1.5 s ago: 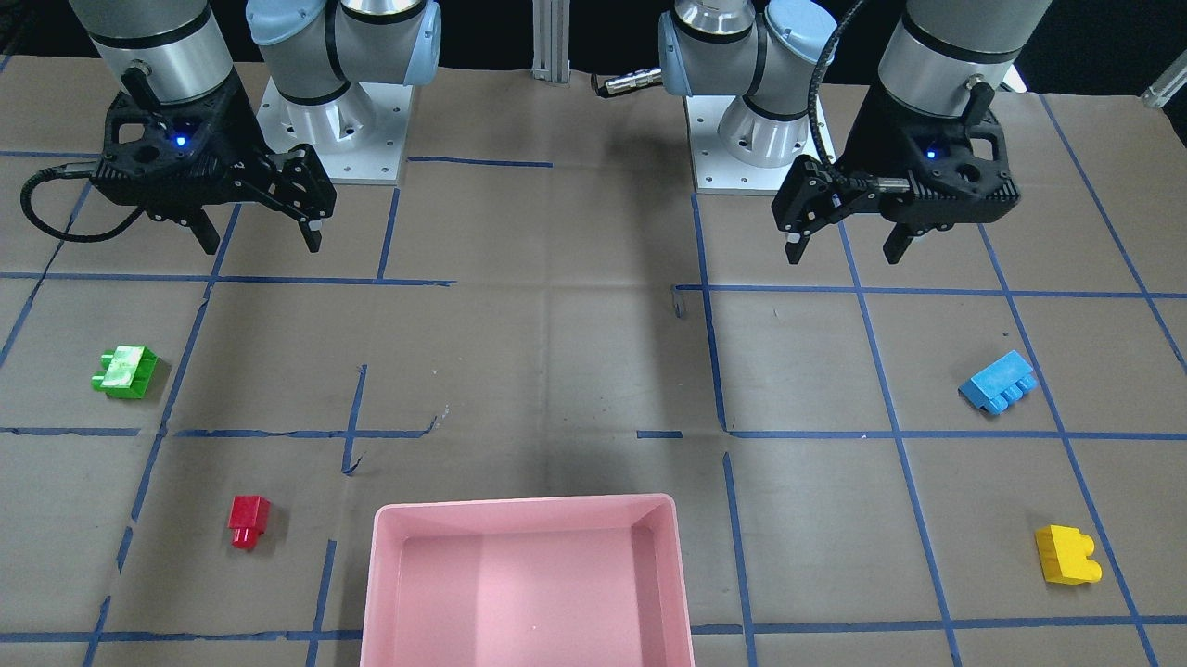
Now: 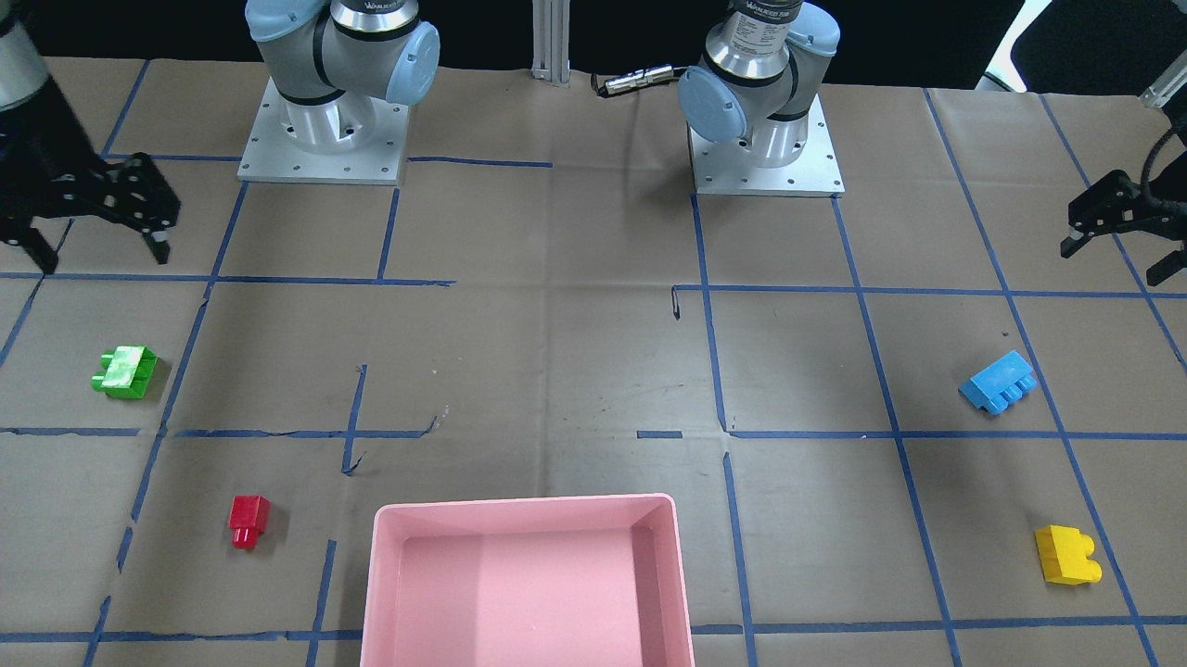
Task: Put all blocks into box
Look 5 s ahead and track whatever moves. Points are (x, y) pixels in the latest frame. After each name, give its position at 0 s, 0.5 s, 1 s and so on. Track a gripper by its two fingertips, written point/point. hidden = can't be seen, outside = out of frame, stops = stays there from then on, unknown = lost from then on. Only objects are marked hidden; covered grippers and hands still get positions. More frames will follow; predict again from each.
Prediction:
green block: (124, 372) (124, 372) (124, 372) (124, 372) (124, 373) (123, 374) (121, 374) (116, 373) (91, 387) (55, 409) (19, 432)
blue block: (998, 384) (998, 384) (998, 384) (998, 384) (998, 384) (998, 384) (997, 384) (995, 385) (1014, 388) (1043, 391) (1072, 395)
robot's left gripper: (1145, 279)/(1066, 254) (1134, 327)/(1068, 274) (1096, 384)/(1043, 332) (1049, 392)/(1002, 343) (1027, 398)/(982, 350) (1025, 408)/(979, 362) (1019, 412)/(975, 365) (1013, 412)/(973, 369) (1007, 411)/(975, 375) (1016, 409)/(986, 378) (1086, 418)/(1044, 388)
robot's right gripper: (162, 259)/(59, 267) (49, 297)/outside (91, 344)/(7, 345) (133, 362)/(59, 364) (140, 364)/(71, 365) (144, 375)/(76, 374) (153, 374)/(88, 373) (146, 372)/(96, 372) (113, 366)/(65, 366) (19, 370)/outside (42, 427)/outside

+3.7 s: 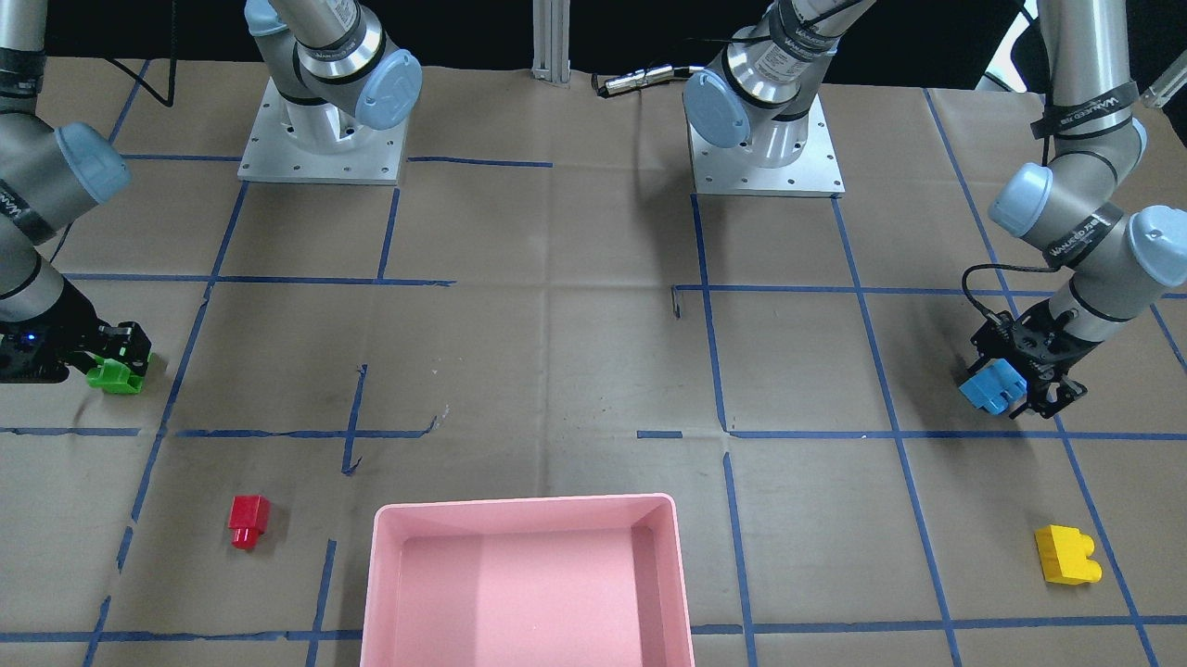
green block: (115, 372) (79, 395) (43, 417) (102, 456) (355, 529) (485, 577) (520, 596) (537, 607) (555, 617) stops
blue block: (994, 385) (1023, 389) (1052, 392) (1086, 405) (1128, 435) (1072, 440) (942, 477) (799, 536) (657, 595) (628, 628) (610, 648)
robot's left gripper: (1011, 412)/(973, 371) (1007, 410)/(977, 376) (1029, 410)/(997, 379) (1119, 426)/(1072, 397) (1174, 452)/(1110, 428) (1105, 457)/(1044, 452) (1001, 482)/(942, 484) (855, 553)/(794, 558) (701, 604)/(640, 613) (625, 627)/(570, 636) (651, 629)/(572, 644)
robot's right gripper: (140, 370)/(95, 370) (85, 364)/(33, 364) outside (111, 451)/(34, 459) (388, 521)/(321, 534) (524, 565)/(462, 580) (539, 565)/(448, 588) (440, 557)/(343, 581) (275, 513)/(174, 530) (273, 511)/(184, 522) (271, 520)/(189, 526)

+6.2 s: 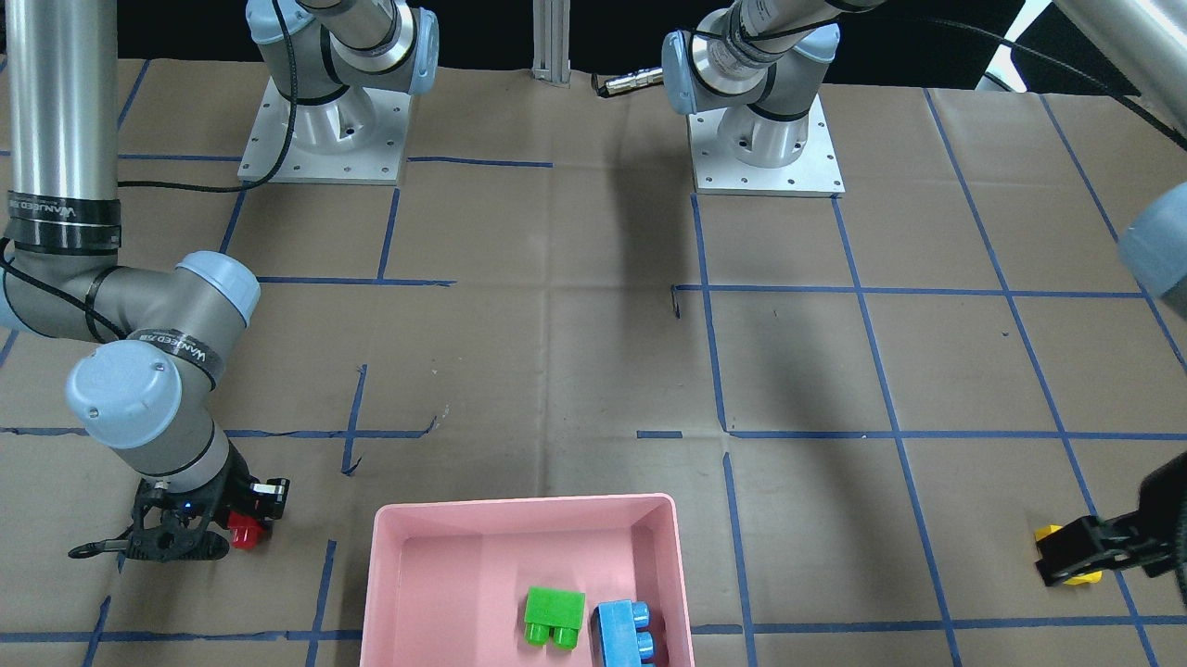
red block: (245, 524) (268, 535) (291, 545) (306, 552) hidden hidden hidden hidden hidden hidden hidden
yellow block: (1066, 554) (1066, 554) (1066, 554) (1066, 554) (1066, 554) (1066, 554) (1052, 568) (1030, 589) (1009, 610) (832, 619) (651, 629)
robot's left gripper: (1133, 567)/(1041, 576) outside/(1140, 520) (1160, 533)/(1088, 534) (1117, 549)/(1049, 543) (1104, 556)/(1037, 545) (1096, 559)/(1035, 548) (1097, 563)/(1052, 555) (1169, 582)/(1116, 574) (1119, 602)/(1060, 603) (839, 606)/(779, 618) (668, 611)/(612, 624)
robot's right gripper: (268, 520)/(228, 520) (250, 514)/(221, 513) (240, 521)/(204, 523) (400, 563)/(366, 567) (534, 622)/(499, 627) (571, 623)/(487, 637) (515, 603)/(423, 624) (375, 499)/(274, 521) (347, 334)/(238, 353) (362, 253)/(266, 268) (363, 245)/(269, 259)

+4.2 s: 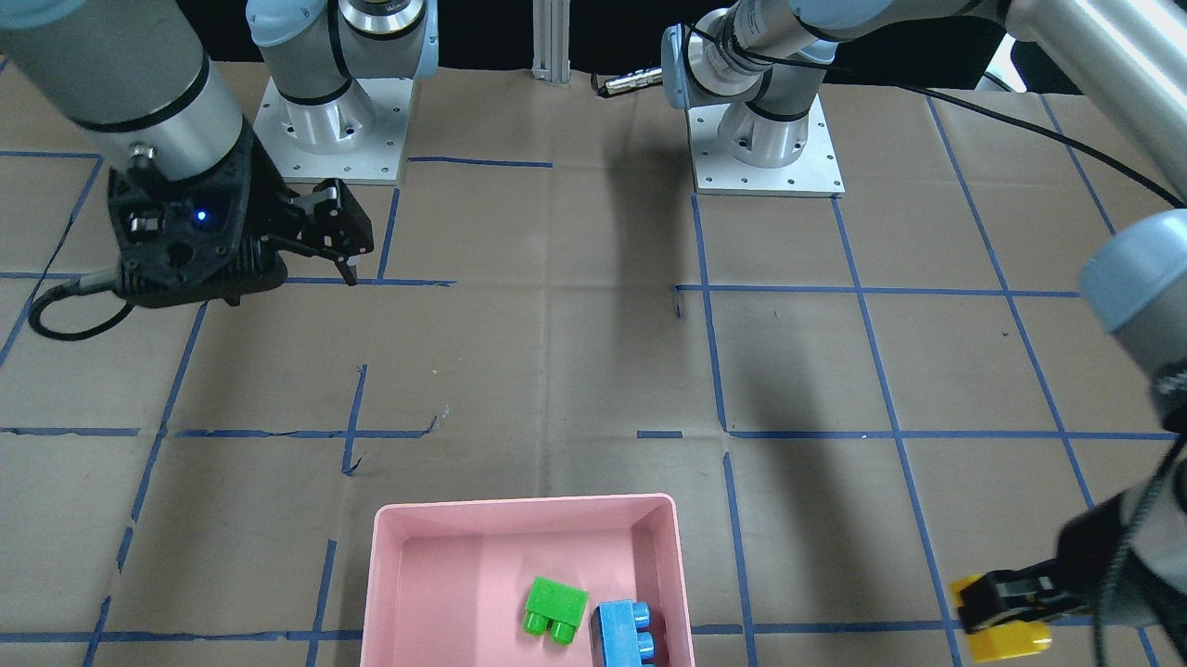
yellow block: (1002, 617) (747, 620) (639, 637) (616, 652) (615, 647) stops
robot's left gripper: (1031, 612)/(972, 618) (758, 600)/(698, 614) (654, 618)/(599, 630) (659, 625)/(582, 642) (711, 561)/(617, 578) (822, 410)/(727, 414) (872, 314)/(777, 312) (868, 297)/(773, 294) (864, 296)/(770, 292) (854, 292)/(762, 287) (849, 288)/(758, 282)
robot's right gripper: (350, 285)/(244, 303) (366, 253)/(272, 267) (359, 237)/(262, 251) (354, 218)/(255, 230) (358, 227)/(262, 232) (357, 230)/(262, 233) (358, 223)/(263, 227) (343, 231)/(248, 233) (320, 237)/(225, 236) stops

